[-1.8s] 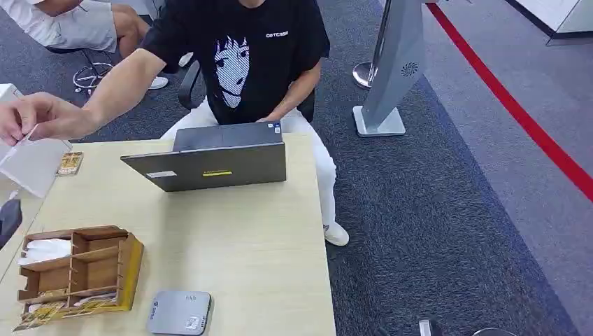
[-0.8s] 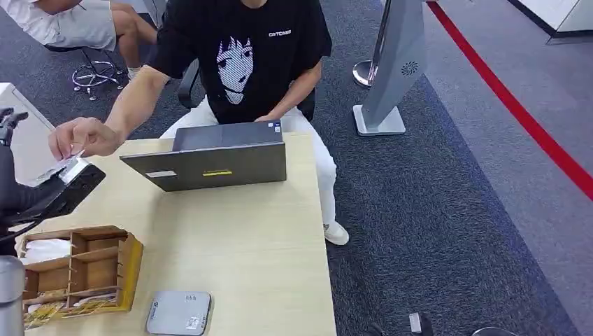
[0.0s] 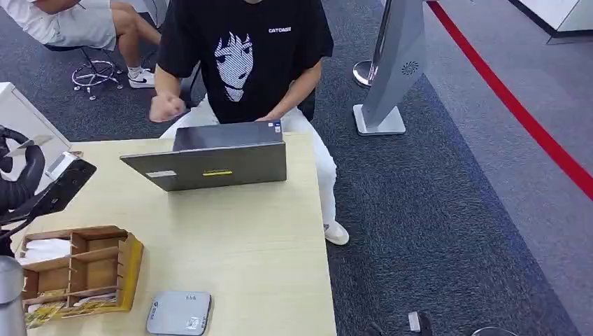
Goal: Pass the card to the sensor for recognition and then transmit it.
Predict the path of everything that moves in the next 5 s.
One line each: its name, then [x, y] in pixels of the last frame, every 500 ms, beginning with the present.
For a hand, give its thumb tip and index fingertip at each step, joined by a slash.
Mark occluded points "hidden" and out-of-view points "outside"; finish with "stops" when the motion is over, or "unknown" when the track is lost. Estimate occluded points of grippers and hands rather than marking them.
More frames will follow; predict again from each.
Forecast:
white ID card: [28, 146] [84, 198] [158, 249] [192, 267] [205, 281] [196, 299] [191, 302] [166, 306] [141, 319] [137, 323] [128, 311]
dark gray laptop: [213, 157] [213, 157] [213, 157] [213, 157] [213, 157] [213, 157] [217, 155] [234, 149] [247, 150] stops
left robot hand: [32, 148]/[25, 140] [93, 197]/[85, 190] [163, 248]/[156, 240] [194, 267]/[188, 259] [207, 282]/[202, 273] [199, 300]/[193, 291] [193, 303]/[187, 294] [165, 309]/[160, 300] [143, 322]/[137, 313] [137, 325]/[132, 317] [129, 313]/[123, 305]
human hand on the left: [170, 115]/[159, 121] [234, 112]/[234, 120] [226, 46]/[222, 48] outside outside [109, 209]/[75, 226] [135, 178]/[135, 195] [177, 165]/[200, 175] [188, 167]/[213, 179] [190, 168]/[215, 179] [189, 167]/[208, 177]
human hand on the right: [256, 121]/[257, 128] [255, 120]/[256, 127] [251, 119]/[253, 127] [249, 119]/[251, 127] [249, 120]/[251, 127] [256, 120]/[257, 128] [262, 120]/[264, 128] [277, 116]/[281, 125] [279, 115]/[285, 125] [287, 117]/[290, 126] [294, 117]/[297, 127]
background person's hand: outside outside outside outside outside outside outside outside [129, 23]/[126, 33] [98, 62]/[96, 70] [85, 68]/[82, 76]

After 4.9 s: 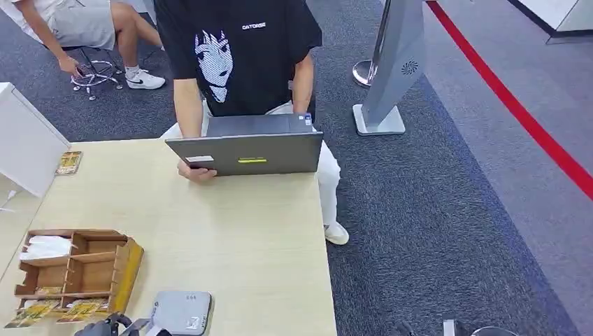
white ID card: [134, 328] [104, 246] [70, 195] [57, 177] [82, 162] [134, 151] [153, 165] stops
yellow card: [80, 313] hidden [100, 278] [100, 278] [100, 278] [100, 278] hidden hidden [112, 290] stops
cardboard organizer box: [77, 274] [83, 267] [93, 250] [95, 247] [95, 247] [95, 247] [97, 248] [102, 251] [107, 254] stops
left robot hand: [133, 330]/[128, 321] [110, 249]/[102, 240] [76, 198]/[67, 191] [57, 183]/[50, 177] [60, 188]/[42, 177] [74, 214]/[31, 178] [82, 251]/[35, 190] [80, 281]/[57, 218] [78, 311]/[78, 245] [88, 323]/[91, 258] [97, 321]/[97, 258]
human hand on the left: [193, 162]/[217, 173] [173, 186]/[174, 197] [132, 202]/[109, 205] [68, 178]/[69, 186] [77, 156]/[82, 165] [123, 139]/[118, 151] [136, 149]/[123, 163] [129, 149]/[119, 159] [121, 149]/[114, 156] [124, 152]/[119, 160] [123, 152]/[122, 162]
background person's hand: [82, 69]/[79, 77] [96, 66]/[94, 73] [95, 67]/[94, 75] [92, 68]/[91, 75] [86, 68]/[84, 76] stops

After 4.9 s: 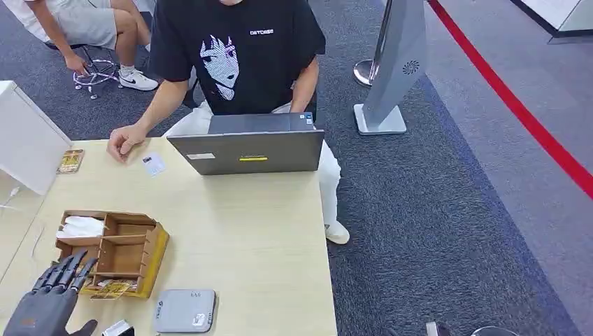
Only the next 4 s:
yellow card: [112, 290] [112, 290] [112, 290] [114, 284] [116, 278] [98, 230] [63, 174] [54, 175] [54, 174]
left robot hand: [95, 322]/[95, 259] [107, 317]/[105, 252] [109, 310]/[107, 249] [105, 291]/[103, 272] [102, 282]/[101, 271] [86, 236]/[87, 225] [57, 182]/[57, 172] [44, 183]/[43, 172] [44, 183]/[43, 172]
human hand on the left: [123, 152]/[122, 162] [123, 152]/[122, 162] [123, 152]/[122, 161] [123, 152]/[123, 161] [124, 153]/[124, 161] [114, 143]/[109, 146] [64, 160]/[84, 172] [53, 170]/[57, 175] [51, 167]/[57, 173]
human hand on the right: [289, 116]/[291, 125] [289, 116]/[291, 125] [289, 116]/[291, 125] [286, 115]/[287, 125] [282, 115]/[283, 124] [280, 114]/[281, 123] [277, 113]/[278, 122] [272, 111]/[273, 119] [263, 111]/[265, 119]

